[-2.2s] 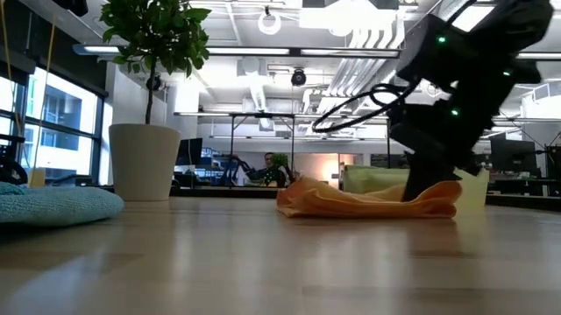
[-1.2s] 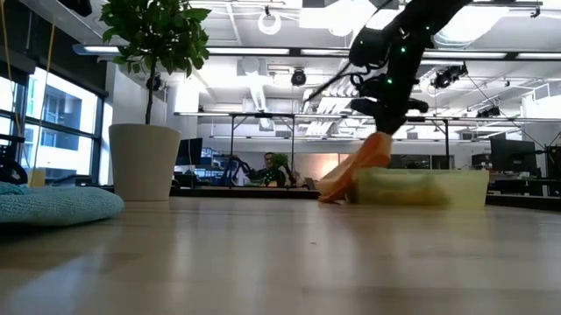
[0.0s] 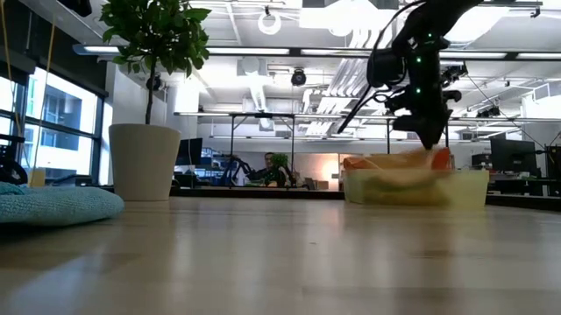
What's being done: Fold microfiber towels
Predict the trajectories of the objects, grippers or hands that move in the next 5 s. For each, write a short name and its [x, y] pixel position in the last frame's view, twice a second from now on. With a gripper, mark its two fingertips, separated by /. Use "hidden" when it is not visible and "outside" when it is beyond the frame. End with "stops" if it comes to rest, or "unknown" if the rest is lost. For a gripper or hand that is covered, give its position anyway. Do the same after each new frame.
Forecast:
blue microfiber towel: [51, 206] [51, 206] [51, 206] [51, 206] [51, 206] [51, 206] [51, 206] [70, 214] [259, 243] [293, 237] [293, 237]
robot's left gripper: outside outside outside outside outside outside [17, 182]/[2, 180] [103, 204]/[94, 205] [249, 201]/[248, 203] [284, 182]/[285, 183] [260, 87]/[257, 80]
robot's right gripper: [429, 150]/[434, 145] [437, 147]/[445, 140] [383, 131]/[392, 131] [307, 53]/[318, 69] [256, 96]/[273, 115] [243, 70]/[261, 94] [243, 69]/[261, 93] [234, 60]/[248, 89] [233, 66]/[247, 92] [236, 72]/[250, 97] [232, 86]/[244, 104]

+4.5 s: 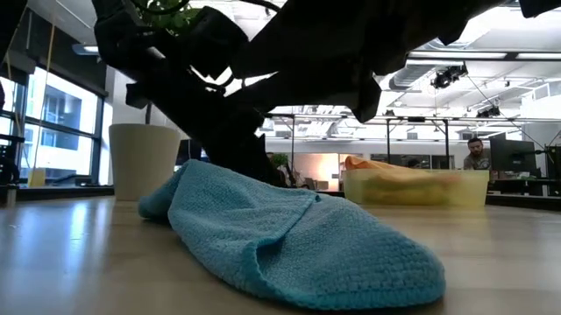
blue microfiber towel: [293, 237] [293, 237] [296, 235] [306, 229] [303, 237] [248, 247] [242, 248] [250, 244] [259, 229] [365, 185] [421, 155]
robot's left gripper: [284, 182]/[285, 183] [260, 87]/[257, 80] [44, 80]/[26, 67] outside outside outside outside outside outside [174, 29]/[163, 20] [249, 118]/[236, 114]
robot's right gripper: [236, 72]/[250, 97] [232, 86]/[244, 104] [255, 170]/[267, 181] [280, 154]/[284, 171] [306, 189]/[308, 206] [290, 149]/[288, 181] [285, 176]/[295, 206] [266, 168]/[275, 187] [290, 154]/[290, 155] [382, 47]/[382, 47] outside

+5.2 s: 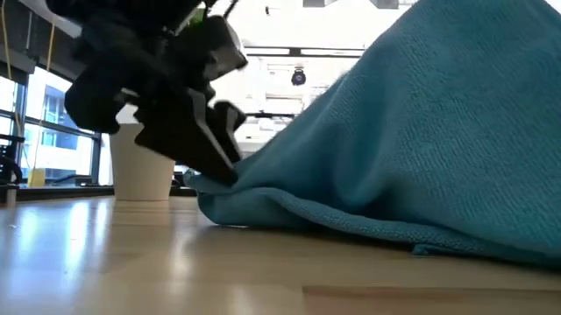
blue microfiber towel: [421, 149] [411, 163] [363, 149] [300, 123] [282, 106] [293, 98] [296, 95] [277, 107] [258, 129] [243, 150] [227, 179]
robot's left gripper: [247, 162]/[233, 162] [228, 159]/[225, 158] [238, 79]/[238, 79] outside outside outside outside [227, 16]/[227, 16] [158, 53]/[158, 53] outside [108, 105]/[107, 105]
robot's right gripper: outside [476, 57]/[476, 57] [447, 72]/[447, 72] [405, 14]/[405, 14] [377, 10]/[377, 10] outside [365, 6]/[365, 6] [357, 19]/[357, 19] [394, 73]/[394, 73] [428, 81]/[428, 81] [371, 130]/[371, 130]

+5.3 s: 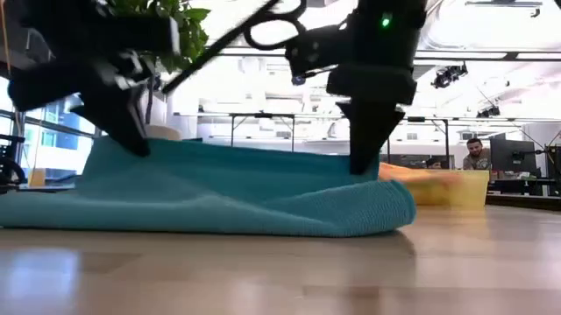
blue microfiber towel: [219, 192] [227, 197] [231, 206] [249, 210] [249, 210] [247, 217] [247, 220] [252, 220] [279, 219] [342, 217] [369, 194]
robot's left gripper: [141, 138]/[140, 138] [173, 159]/[173, 159] [180, 176]/[180, 178] [169, 154]/[165, 161] [158, 181]/[152, 188] [135, 204]/[129, 205] [158, 152]/[145, 141] [170, 27]/outside outside outside outside
robot's right gripper: [361, 173]/[361, 173] [345, 183]/[345, 183] [348, 182]/[348, 178] [353, 146]/[356, 137] [398, 144]/[400, 135] [425, 168]/[436, 168] [381, 188]/[404, 195] [361, 222]/[385, 226] [380, 225]/[382, 226] [418, 216]/[418, 216] [408, 156]/[408, 156]

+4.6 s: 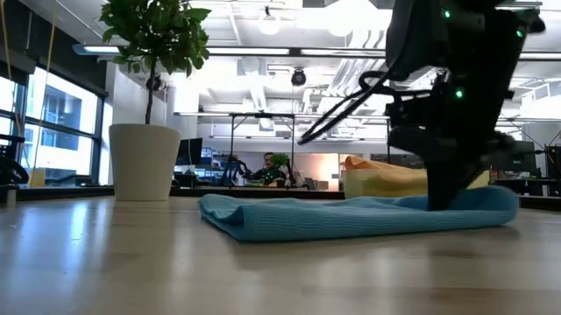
blue microfiber towel: [355, 216] [373, 188] [331, 184] [307, 193] [310, 197] [307, 219] [307, 219] [307, 219] [307, 218] [310, 216] [312, 213]
robot's right gripper: [432, 213]/[432, 213] [393, 142]/[393, 142] [307, 137]/[307, 137] [241, 170]/[253, 171] [217, 93]/[246, 104] [287, 102]/[294, 98] [201, 138]/[224, 141] [166, 188]/[198, 189] [159, 221]/[193, 217] [180, 238]/[182, 237] [205, 176]/[206, 176]

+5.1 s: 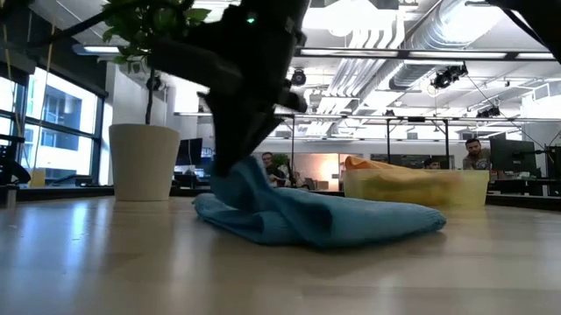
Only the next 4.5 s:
blue microfiber towel: [313, 213] [307, 211] [301, 209] [300, 209] [298, 209] [293, 209] [304, 198] [325, 180] [349, 161] [373, 139]
robot's right gripper: [221, 174]/[222, 174] [226, 161]/[228, 161] [218, 137]/[235, 135] [300, 160]/[296, 152] [306, 251]/[302, 232] [294, 261]/[298, 253] [285, 178]/[286, 178] [333, 123]/[333, 123] [350, 136]/[350, 136] [385, 112]/[385, 112]

